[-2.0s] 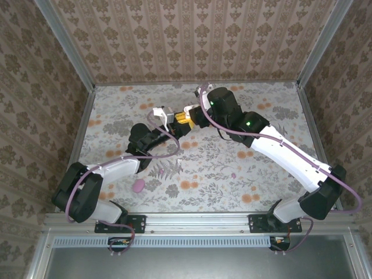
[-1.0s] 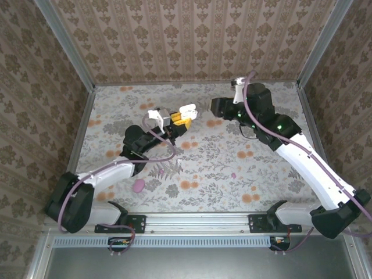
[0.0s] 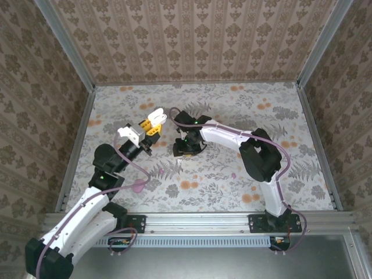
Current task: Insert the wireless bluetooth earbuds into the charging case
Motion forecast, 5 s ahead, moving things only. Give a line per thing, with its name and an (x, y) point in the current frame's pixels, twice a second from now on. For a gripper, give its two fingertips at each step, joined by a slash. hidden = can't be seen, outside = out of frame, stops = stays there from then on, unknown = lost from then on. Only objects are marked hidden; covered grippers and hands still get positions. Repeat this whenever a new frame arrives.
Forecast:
white charging case: (157, 117) (156, 117) (156, 118) (158, 119) (159, 119) (160, 119) (164, 118) (178, 117) (191, 117) (199, 117) (201, 117)
robot's left gripper: (156, 121)/(159, 124) (155, 122)/(159, 125) (155, 122)/(158, 125) (156, 123)/(159, 126) (158, 123)/(161, 126) (159, 123)/(162, 126) (163, 122)/(166, 125) (177, 121)/(180, 124) (189, 121)/(191, 124) (199, 122)/(201, 124) (201, 121)/(203, 124)
robot's right gripper: (177, 155)/(186, 155) (176, 159)/(184, 158) (177, 160)/(184, 158) (179, 161)/(185, 160) (179, 161)/(185, 160) (180, 161)/(185, 160) (187, 156)/(192, 155) (203, 138)/(208, 138) (213, 123)/(218, 123) (211, 113)/(216, 114) (202, 114)/(207, 114)

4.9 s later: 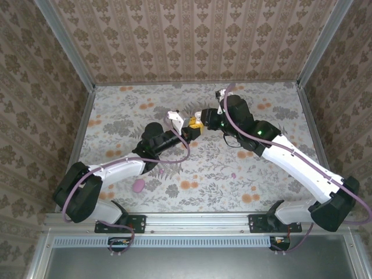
white charging case: (201, 117) hidden hidden (200, 115) (200, 115) (205, 120) (209, 125) (209, 127) (208, 128) (208, 125) (209, 122)
white earbud: hidden hidden hidden hidden hidden (203, 121) (208, 125) (208, 127) hidden hidden hidden
robot's left gripper: (201, 122)/(203, 124) (201, 121)/(204, 124) (201, 120)/(203, 123) (201, 119)/(203, 121) (201, 119)/(203, 122) (204, 124)/(206, 127) (207, 128)/(208, 132) (206, 129)/(208, 133) (206, 130)/(208, 133) (205, 128)/(207, 131) (206, 124)/(208, 125)
robot's right gripper: (203, 113)/(209, 113) (199, 114)/(204, 114) (197, 114)/(202, 114) (197, 114)/(204, 113) (199, 111)/(208, 110) (219, 104)/(228, 105) (211, 112)/(219, 113) (209, 116)/(217, 117) (212, 123)/(220, 123) (224, 122)/(233, 123) (233, 122)/(243, 125)

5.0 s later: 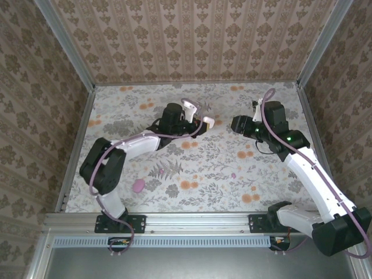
white charging case: (209, 122) (206, 137) stops
pink oval charging case: (138, 185) (138, 185) (138, 185) (138, 185) (138, 185) (138, 185) (140, 186) (143, 186) (145, 185) (163, 164) (181, 144)
robot's left gripper: (206, 124)/(208, 125) (204, 139)/(207, 139) (198, 138)/(205, 138) (177, 127)/(188, 127) (139, 162)/(153, 161) (129, 185)/(145, 183) (135, 185)/(149, 184) (135, 184)/(148, 183) (141, 183)/(149, 182) (170, 150)/(176, 149) (187, 137)/(192, 134)
robot's right gripper: (233, 122)/(242, 125) (232, 125)/(241, 128) (231, 125)/(240, 128) (228, 127)/(237, 130) (211, 133)/(220, 135) (207, 133)/(216, 134) (207, 134)/(216, 135) (207, 134)/(216, 136) (207, 134)/(216, 135) (220, 131)/(229, 133) (206, 146)/(213, 143)

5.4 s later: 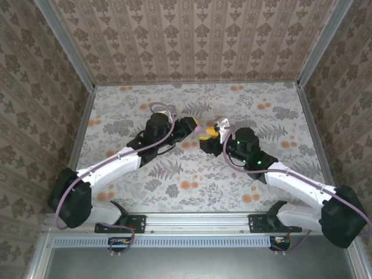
pink oval charging case: (196, 127) (197, 123) (197, 120) (198, 117) (198, 122) (197, 128) hidden hidden hidden hidden hidden
robot's left gripper: (193, 126)/(197, 122) (194, 121)/(197, 117) (194, 118)/(197, 115) (194, 115)/(197, 112) (181, 117)/(192, 112) (162, 118)/(174, 116) (143, 124)/(157, 120) (131, 133)/(145, 129) (127, 135)/(141, 130) (128, 137)/(142, 133) (130, 138)/(144, 133)
robot's right gripper: (198, 138)/(206, 131) (191, 130)/(199, 122) (191, 122)/(196, 118) (191, 119)/(195, 115) (195, 122)/(199, 117) (199, 133)/(202, 127) (198, 157)/(200, 152) (203, 167)/(206, 162) (205, 172)/(207, 167) (202, 181)/(206, 171) (202, 164)/(214, 157)

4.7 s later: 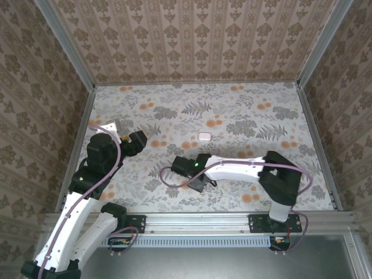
pink oval charging case: hidden hidden (201, 178) (197, 182) (191, 187) (190, 187) (191, 186) (189, 187) (189, 188) (191, 188) (190, 174)
robot's left gripper: (129, 137)/(143, 133) (133, 138)/(147, 134) (135, 138)/(149, 134) (136, 139)/(150, 134) (135, 138)/(149, 134) (134, 140)/(148, 135) (131, 141)/(146, 136) (130, 140)/(145, 136) (130, 140)/(145, 136) (130, 141)/(146, 136) (138, 138)/(150, 136)
robot's right gripper: (198, 184)/(204, 172) (214, 169)/(224, 167) (206, 169)/(215, 167) (204, 178)/(213, 175) (198, 190)/(207, 184) (191, 186)/(199, 178) (199, 193)/(196, 178) (193, 192)/(187, 179) (195, 195)/(190, 184) (196, 194)/(192, 185) (193, 180)/(192, 172)

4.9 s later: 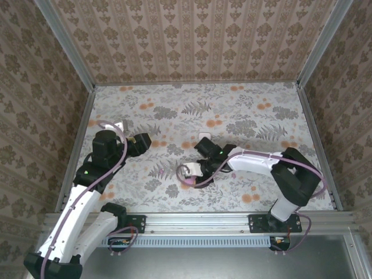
pink oval charging case: (191, 180) (187, 151) stops
robot's left gripper: (134, 139)/(148, 136) (159, 133)/(167, 139) (178, 145)/(181, 162) (183, 146)/(185, 162) (185, 147)/(186, 160) stops
robot's right gripper: (194, 185)/(192, 178) (188, 158)/(189, 151) stops

